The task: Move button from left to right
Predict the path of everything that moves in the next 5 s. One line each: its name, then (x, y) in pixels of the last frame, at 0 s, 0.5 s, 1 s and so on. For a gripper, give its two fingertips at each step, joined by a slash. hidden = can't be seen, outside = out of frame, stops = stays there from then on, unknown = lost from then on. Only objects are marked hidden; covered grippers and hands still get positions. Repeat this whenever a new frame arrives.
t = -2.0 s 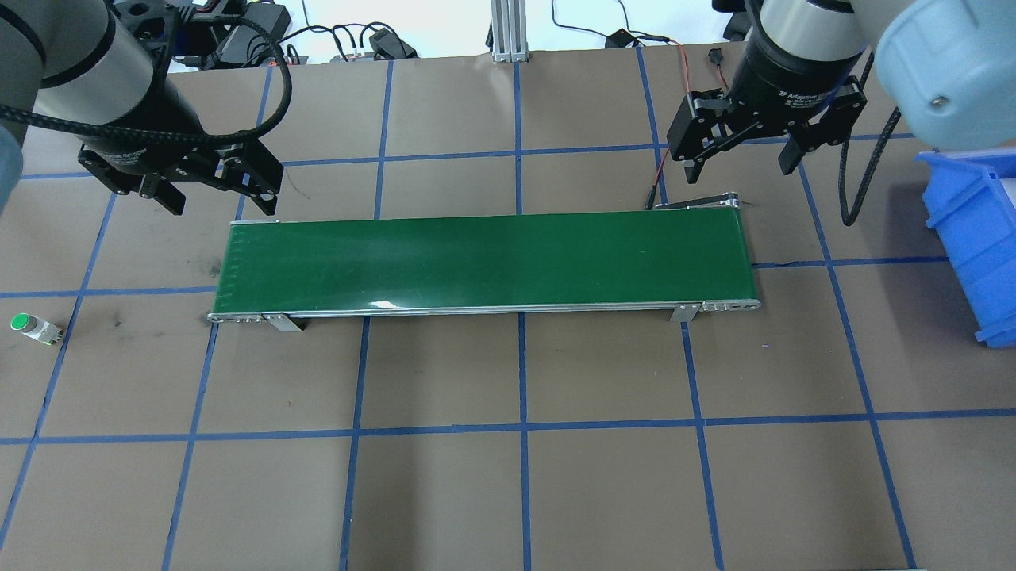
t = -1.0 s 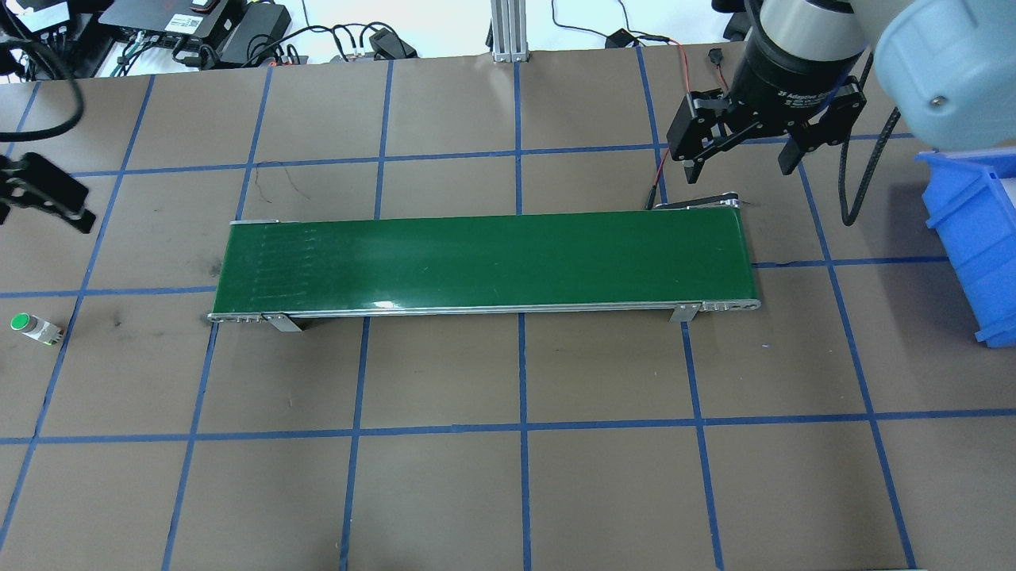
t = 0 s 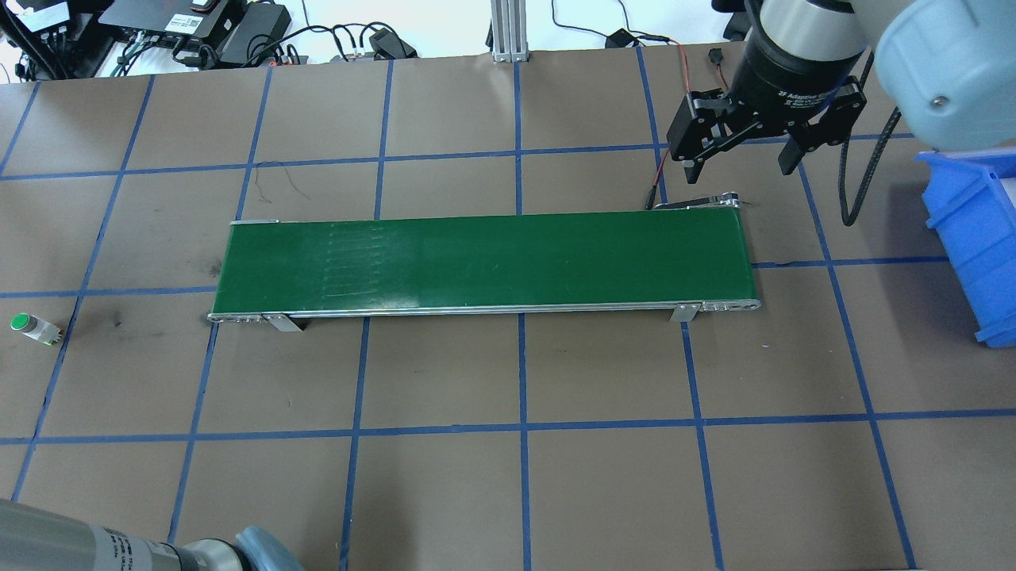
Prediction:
green push button with white body: (36, 328) (36, 328) (36, 328) (36, 328) (36, 328) (36, 328) (21, 323) (38, 292) (131, 227) (200, 221) (229, 241)
left gripper: outside (0, 318)/(8, 302) (0, 330)/(28, 313) (1, 339)/(47, 322) (23, 338)/(56, 329) (38, 338)/(60, 332) (26, 331)/(45, 325) (38, 296)/(60, 289) (126, 230)/(156, 227) (193, 224)/(225, 221) (220, 244)/(250, 239)
right gripper: (691, 181)/(784, 173) (691, 181)/(784, 173) (694, 184)/(788, 171) (698, 184)/(792, 170) (698, 183)/(792, 169) (690, 179)/(781, 167) (680, 175)/(769, 164) stops

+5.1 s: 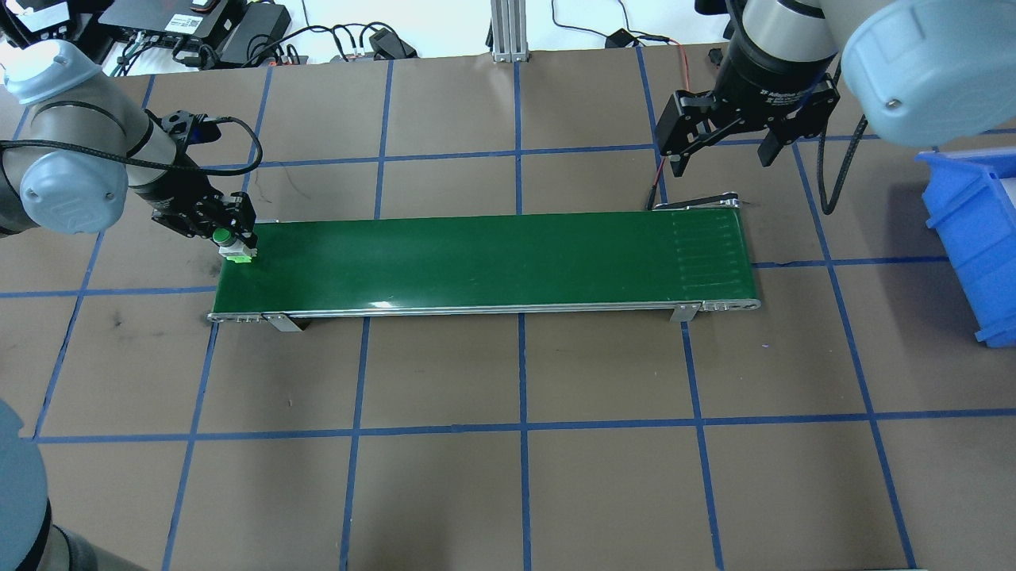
green push button with white body: (233, 246) (257, 250) (293, 249) (332, 249) (367, 248) (403, 246) (440, 244) (478, 244) (516, 243) (555, 241) (591, 241)
left gripper: (224, 249)/(254, 244) (219, 249)/(268, 240) (223, 247)/(292, 233) (215, 247)/(295, 230) (183, 234)/(268, 226) (178, 232)/(264, 225) stops
right gripper: (676, 174)/(764, 165) (673, 176)/(760, 167) (663, 178)/(746, 170) (638, 191)/(712, 186) (622, 214)/(692, 212) (612, 220)/(682, 220) (613, 220)/(682, 222) (613, 220)/(683, 222) (611, 222)/(680, 224) (602, 216)/(670, 227) (597, 219)/(664, 230)

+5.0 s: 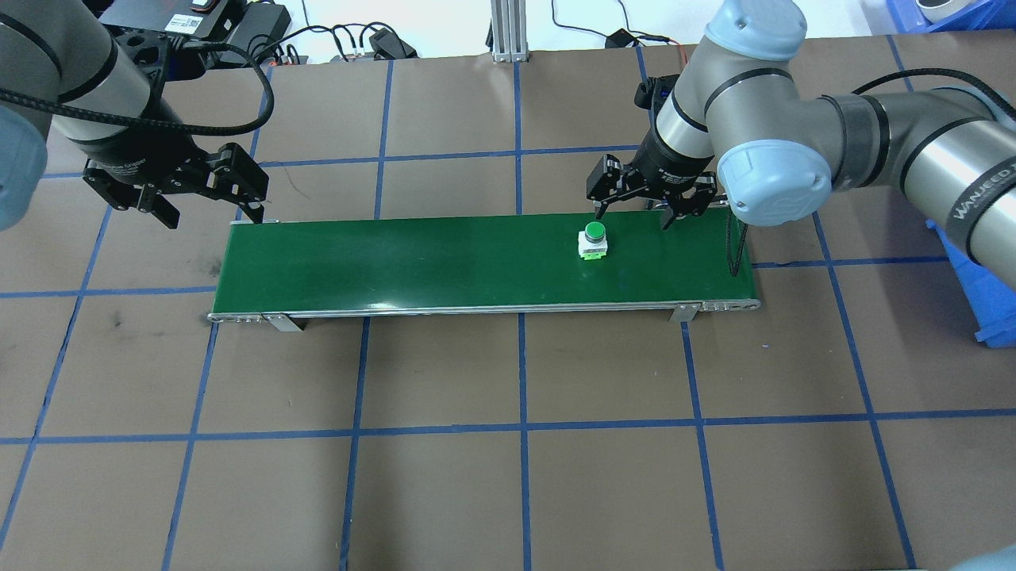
green push button with white body: (592, 241) (633, 239) (673, 239) (731, 214) (869, 192) hidden hidden hidden hidden hidden hidden
right gripper: (597, 219)/(664, 230) (618, 230)/(686, 238) (656, 244)/(702, 245) (710, 224)/(744, 223) (846, 201)/(882, 200) outside outside outside outside outside (897, 191)/(984, 178)

